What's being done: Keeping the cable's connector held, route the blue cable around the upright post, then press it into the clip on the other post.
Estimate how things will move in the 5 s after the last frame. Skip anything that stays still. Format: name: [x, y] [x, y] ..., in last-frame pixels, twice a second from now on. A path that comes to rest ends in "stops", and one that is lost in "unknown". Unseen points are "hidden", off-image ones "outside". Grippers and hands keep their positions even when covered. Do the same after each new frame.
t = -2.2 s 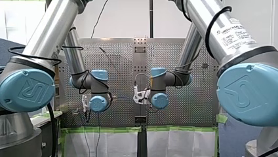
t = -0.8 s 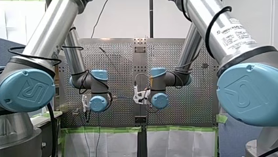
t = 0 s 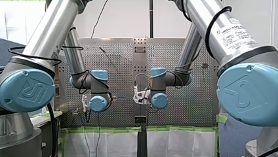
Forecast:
blue cable: [99, 126] [99, 126] [99, 126] [99, 126] [99, 126] [99, 127] [99, 127] [99, 127] [100, 123] [100, 118] [101, 112]
robot's left gripper: [109, 96] [109, 96] [109, 96] [109, 96] [109, 97] [109, 99] [109, 99] [109, 99] [111, 96] [109, 89] [108, 72]
robot's right gripper: [149, 93] [149, 93] [149, 93] [149, 93] [149, 92] [149, 92] [149, 92] [149, 92] [151, 94] [147, 78] [144, 56]

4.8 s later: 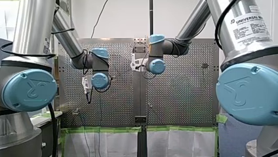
blue cable: [101, 115] [101, 107] [99, 100] [97, 95] [94, 92] [94, 93] [95, 95] [98, 97] [101, 99] [106, 101] [103, 101]
robot's left gripper: [108, 80] [107, 61] [103, 42] [98, 31] [95, 35] [93, 40] [93, 49] [94, 54] [97, 60] [97, 62] [99, 65]
robot's right gripper: [145, 64] [143, 51] [142, 44] [140, 37] [138, 31] [136, 32] [137, 41] [138, 50] [138, 63] [137, 72] [138, 84]

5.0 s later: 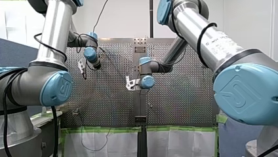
robot's left gripper: [99, 65] [99, 65] [99, 65] [99, 65] [98, 65] [98, 65] [97, 65] [96, 65] [94, 66] [90, 67] [93, 61]
robot's right gripper: [138, 84] [142, 96] [143, 108] [147, 123] [155, 128] [158, 122] [166, 113] [170, 111] stops

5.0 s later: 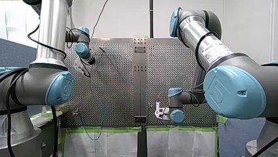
robot's left gripper: [93, 61] [94, 58] [95, 55] [95, 47] [94, 45] [93, 46] [95, 38] [97, 42] [95, 42] [96, 41] [98, 42]

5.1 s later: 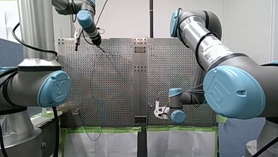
robot's left gripper: [100, 42] [108, 44] [116, 48] [117, 51] [119, 57] [119, 59] [118, 61] [118, 67] [119, 72] [124, 80] [131, 83]

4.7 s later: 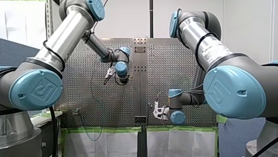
robot's left gripper: [126, 80] [132, 84] [133, 93] [134, 97] [138, 105] [144, 107] [149, 106] [150, 105] [150, 104] [149, 104] [149, 110]

